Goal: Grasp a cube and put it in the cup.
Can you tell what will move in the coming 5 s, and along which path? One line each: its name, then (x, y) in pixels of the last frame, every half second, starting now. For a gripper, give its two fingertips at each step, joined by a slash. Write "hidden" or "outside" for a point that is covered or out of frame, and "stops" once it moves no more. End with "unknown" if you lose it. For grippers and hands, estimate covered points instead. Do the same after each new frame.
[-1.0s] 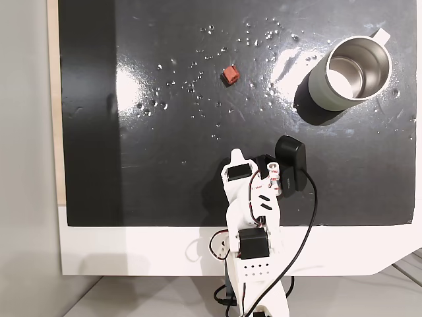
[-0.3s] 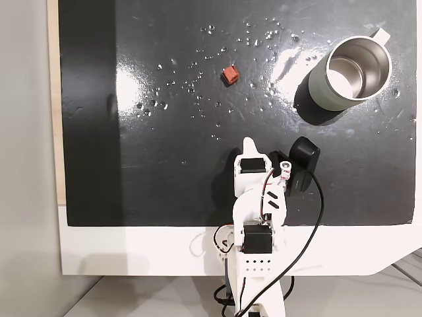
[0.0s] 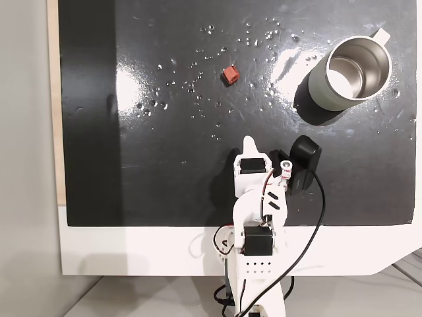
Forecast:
white robot gripper: (248, 137)/(248, 142) (249, 95)/(249, 101) (255, 74)/(255, 81) (240, 69)/(243, 83) (226, 63)/(233, 88) (226, 62)/(238, 94) (229, 60)/(240, 89) (228, 61)/(236, 85) (228, 66)/(234, 83) (249, 64)/(253, 78) (283, 58)/(285, 72)

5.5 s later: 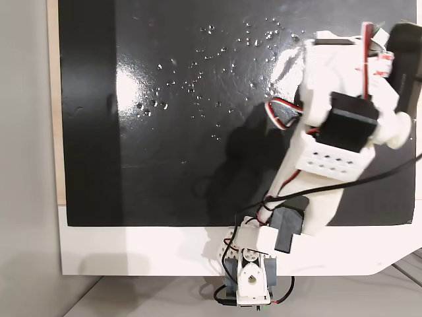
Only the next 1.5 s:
white robot gripper: (318, 52)/(318, 66) (362, 73)/(361, 88) (357, 68)/(355, 82) (360, 57)/(355, 83)

